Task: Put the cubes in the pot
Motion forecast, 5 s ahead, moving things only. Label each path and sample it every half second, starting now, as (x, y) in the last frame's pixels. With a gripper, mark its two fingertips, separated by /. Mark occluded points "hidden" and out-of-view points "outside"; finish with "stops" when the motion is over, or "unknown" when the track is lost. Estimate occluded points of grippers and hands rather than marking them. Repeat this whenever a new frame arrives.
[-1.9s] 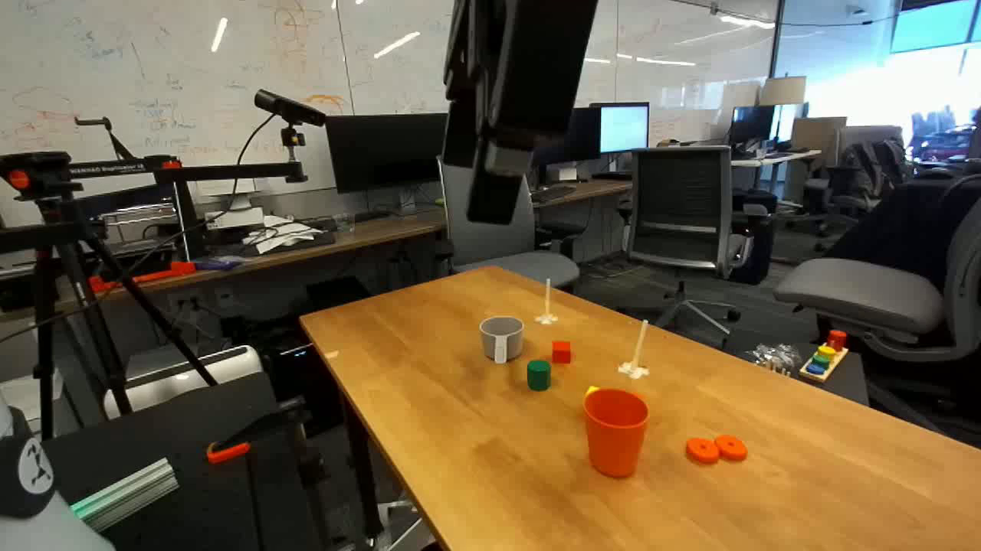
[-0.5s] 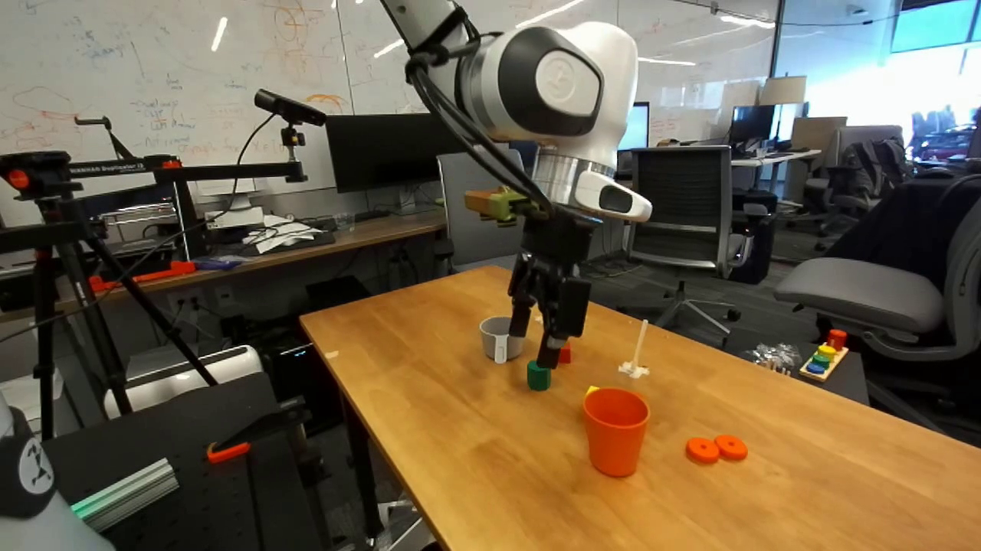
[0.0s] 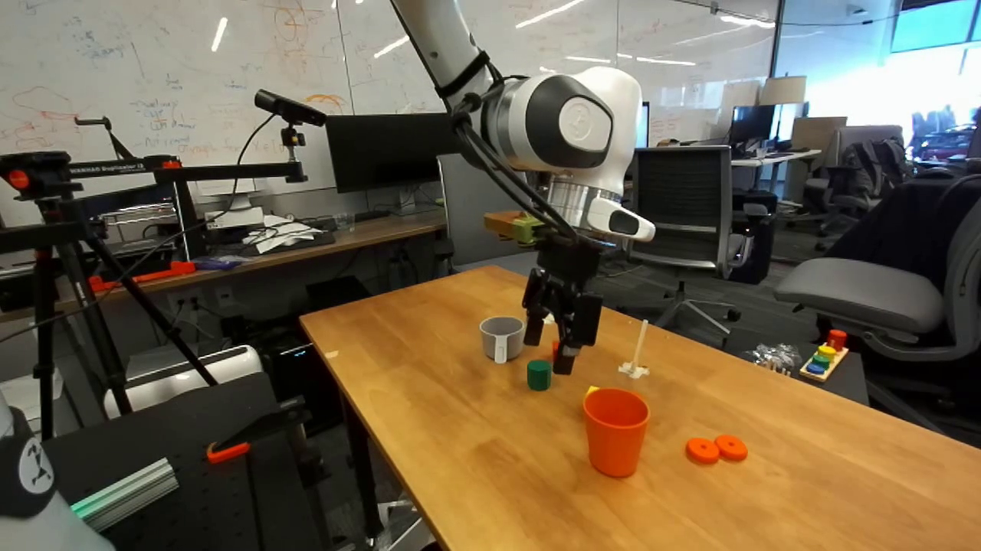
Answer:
green cylindrical block: (538, 375) (538, 375) (538, 375) (538, 375) (538, 375) (539, 368) (537, 336) (519, 313) (505, 327) (504, 335) (504, 335)
gripper: (562, 374)/(532, 347) (558, 379)/(532, 350) (534, 380)/(510, 354) (539, 382)/(514, 358) (551, 386)/(526, 364) (548, 387)/(536, 376) (553, 358)/(541, 348) (523, 321)/(512, 312) (510, 323)/(495, 309) (497, 315)/(476, 297) (520, 326)/(501, 308)

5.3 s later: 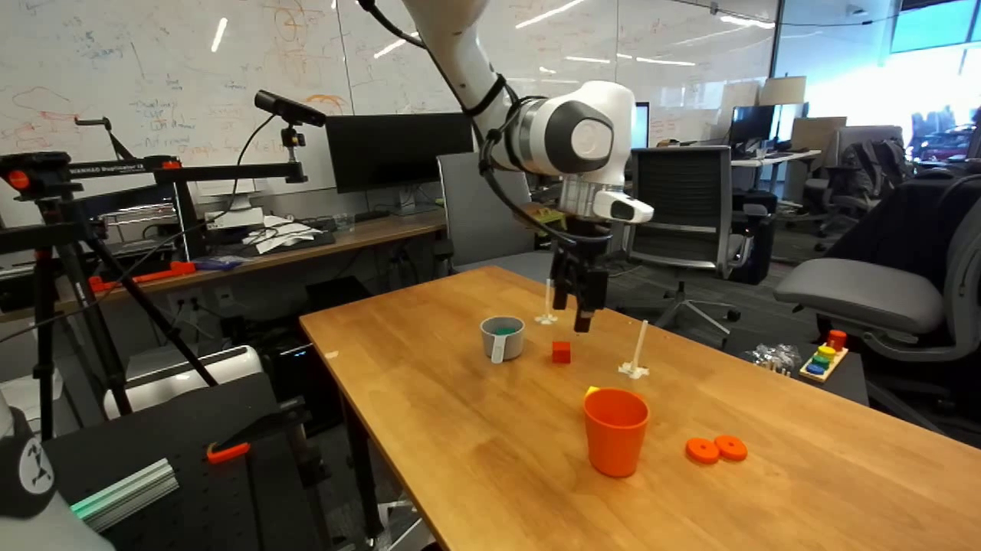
red cube: (561, 352) (561, 352) (561, 352) (561, 352) (561, 352) (561, 352) (561, 352) (562, 352) (570, 329) (550, 292) (522, 274)
gripper: (581, 331)/(559, 310) (586, 335)/(565, 313) (585, 339)/(579, 309) (552, 343)/(559, 312) (563, 336)/(574, 309) (549, 349)/(563, 327) (555, 360)/(564, 335) (557, 362)/(560, 349) (569, 343)/(571, 332) (547, 296)/(549, 286) (513, 281)/(515, 271)

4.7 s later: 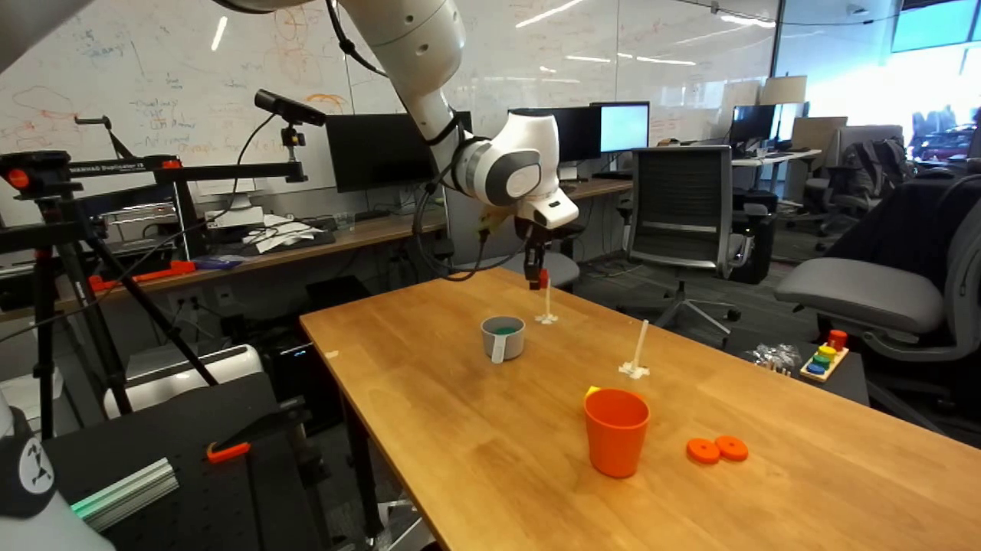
red cube: (540, 279) (513, 272) (501, 267) (502, 284) (505, 299) (502, 320) hidden hidden hidden hidden hidden
gripper: (535, 288)/(537, 278) (507, 280)/(508, 270) (496, 275)/(499, 265) (494, 291)/(498, 280) (504, 314)/(509, 302) (493, 317)/(497, 305) (489, 322)/(499, 296) (519, 307)/(529, 277) (582, 309)/(593, 275) (605, 362)/(625, 327) (584, 378)/(608, 348)

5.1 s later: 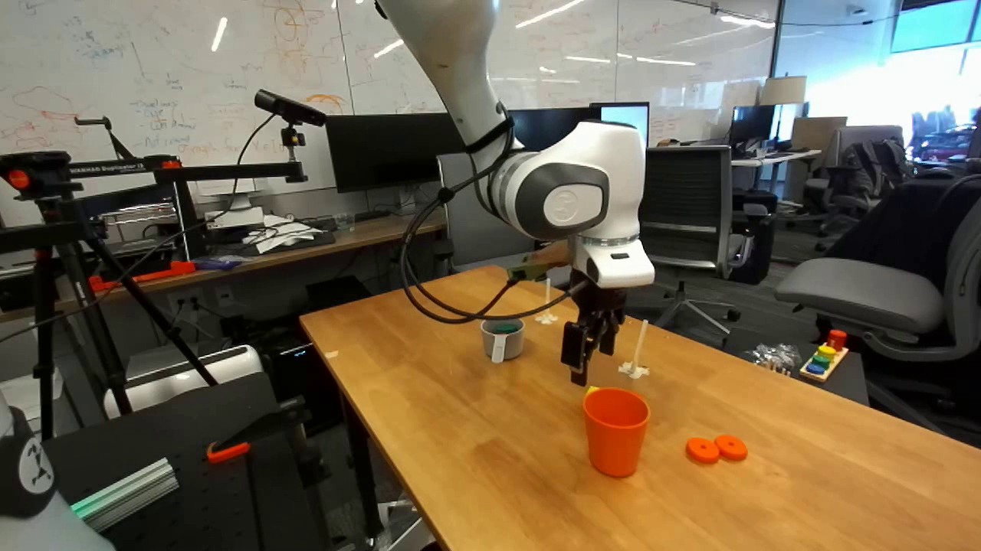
yellow cube: (593, 398) (593, 398) (593, 398) (594, 392) (581, 364) (561, 325) (539, 299) (512, 306) (486, 313) (474, 317) (477, 318)
gripper: (580, 383)/(605, 355) (576, 400)/(602, 374) (587, 412)/(607, 391) (594, 411)/(604, 400) (573, 355)/(581, 345) (542, 306)/(547, 297) (547, 307)/(553, 298) (539, 318)/(546, 309) (490, 321)/(496, 312) (470, 324)/(476, 316) (474, 325)/(480, 317)

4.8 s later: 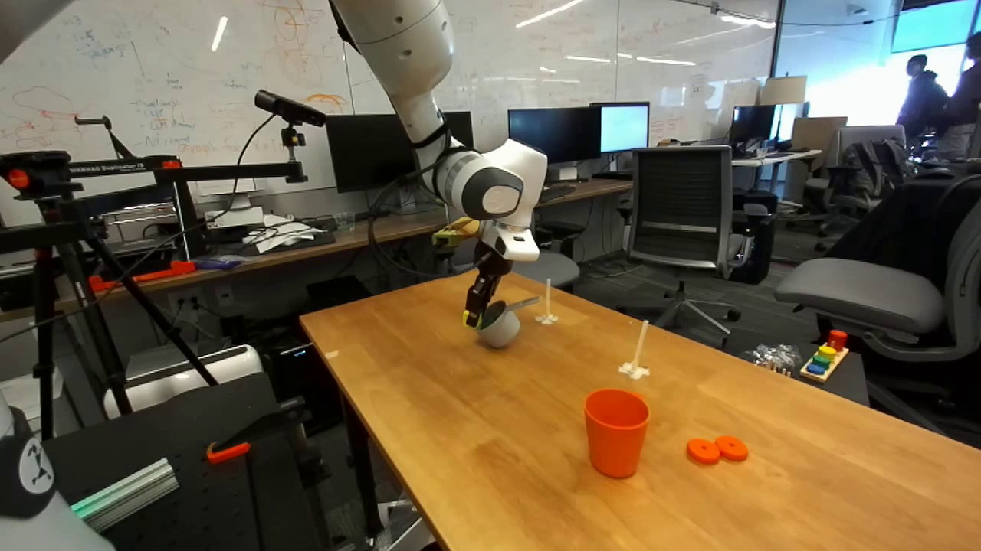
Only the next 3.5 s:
yellow cube: (472, 318) (484, 317) (497, 316) (505, 318) stops
gripper: (472, 325)/(478, 317) (479, 326)/(485, 318) (496, 321)/(503, 312) (504, 321)/(513, 309) (512, 306)/(526, 285) (523, 262)/(530, 241) (514, 206)/(516, 191) (515, 161)/(517, 152)

